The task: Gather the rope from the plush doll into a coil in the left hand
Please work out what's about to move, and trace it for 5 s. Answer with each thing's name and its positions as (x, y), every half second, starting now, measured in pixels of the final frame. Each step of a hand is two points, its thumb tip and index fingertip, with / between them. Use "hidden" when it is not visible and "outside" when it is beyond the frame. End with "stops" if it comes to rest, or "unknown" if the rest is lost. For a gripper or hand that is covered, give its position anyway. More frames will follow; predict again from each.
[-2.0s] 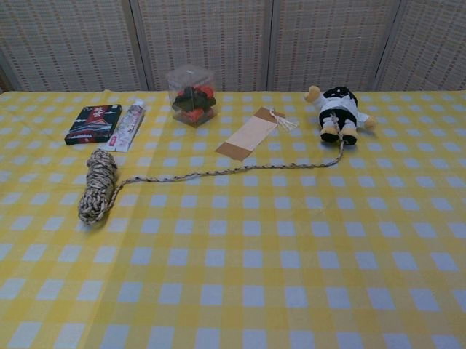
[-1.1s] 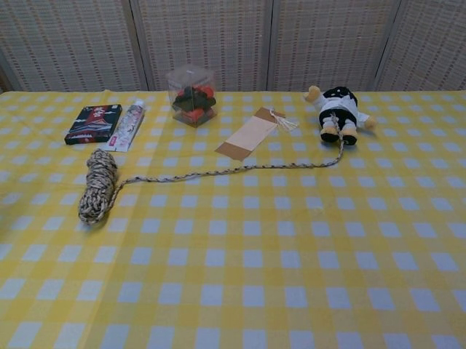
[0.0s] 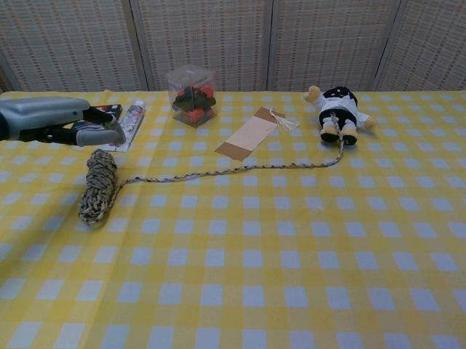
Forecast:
speckled beige rope: (108, 183) (109, 182) (125, 175) (128, 173) (128, 174) (128, 174) (128, 174) (128, 174) (125, 172) (122, 163) (116, 137)
left robot hand: (119, 136)/(122, 142) (116, 153)/(113, 152) (86, 154)/(82, 154) (76, 181)/(92, 145) (98, 176)/(96, 153) (111, 184)/(102, 166) (104, 186)/(98, 166) (106, 189)/(99, 168) (104, 189)/(97, 167) (104, 176)/(94, 157) (102, 152)/(90, 128)

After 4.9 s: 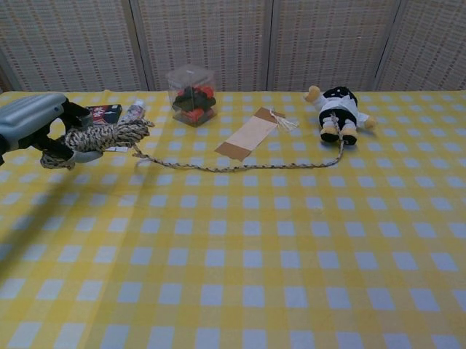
speckled beige rope: (116, 140) (119, 128) (114, 125) (109, 126) (111, 131) (112, 135) (110, 140) (110, 142) (109, 143) (103, 116) (95, 84)
left robot hand: (101, 153)/(89, 131) (106, 145)/(95, 118) (102, 144)/(92, 115) (98, 146)/(86, 116) (98, 151)/(88, 121) (99, 156)/(89, 125) (98, 159)/(87, 128) (98, 161)/(87, 131) (98, 162)/(87, 132) (92, 135)/(77, 105) (85, 104)/(66, 76)
right robot hand: outside outside (374, 117)/(352, 105) (336, 145)/(322, 135) (325, 153)/(313, 144) (316, 162)/(307, 153) (312, 167)/(308, 160) (312, 168)/(310, 163) (312, 169)/(312, 164) (317, 162)/(318, 159) (316, 140)/(317, 136)

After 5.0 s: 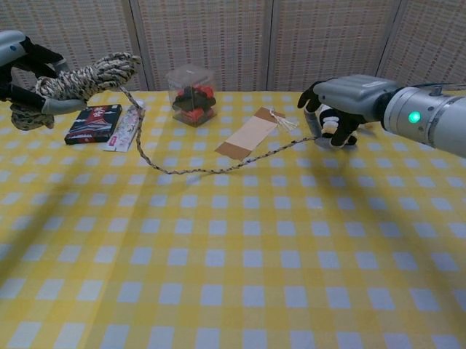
speckled beige rope: (95, 84) (111, 83) (156, 97) (178, 79) (146, 47) (102, 23) (89, 24) (98, 55) (125, 93) (152, 110) (170, 97)
left robot hand: (85, 104)/(66, 76) (106, 93)/(82, 75) (154, 113)/(133, 89) (181, 93)/(156, 66) (161, 43)/(136, 23) (116, 6)/(95, 0) (96, 15)/(77, 0) (101, 60)/(78, 37) (128, 104)/(104, 79) (155, 126)/(133, 97) (173, 118)/(151, 85)
right robot hand: (316, 140)/(317, 136) (264, 92)/(265, 87) (174, 12)/(177, 5) (197, 23)/(199, 16) (233, 62)/(235, 57) (260, 119)/(262, 114) (263, 159)/(265, 154) (222, 130)/(222, 124) (167, 75)/(169, 68) (155, 53)/(158, 47) (173, 52)/(175, 46)

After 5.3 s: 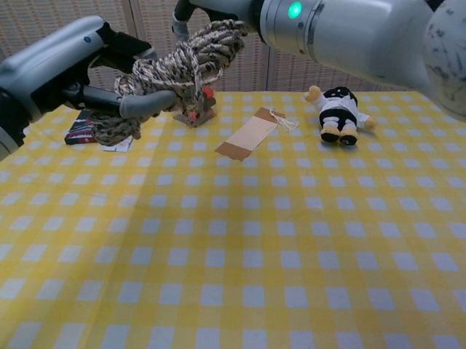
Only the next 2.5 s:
speckled beige rope: (173, 74) (148, 49) (136, 41) (123, 40) (109, 43) (92, 47)
left robot hand: (175, 97)/(153, 63) (154, 62)/(131, 29) (146, 45)/(122, 14) (137, 39)/(111, 10) (121, 43)/(94, 16) (102, 51)/(76, 21)
right robot hand: (185, 50)/(186, 45) (210, 85)/(213, 81) (225, 120)/(227, 115) (229, 146)/(231, 141) (256, 138)/(241, 125) (373, 114)/(344, 84)

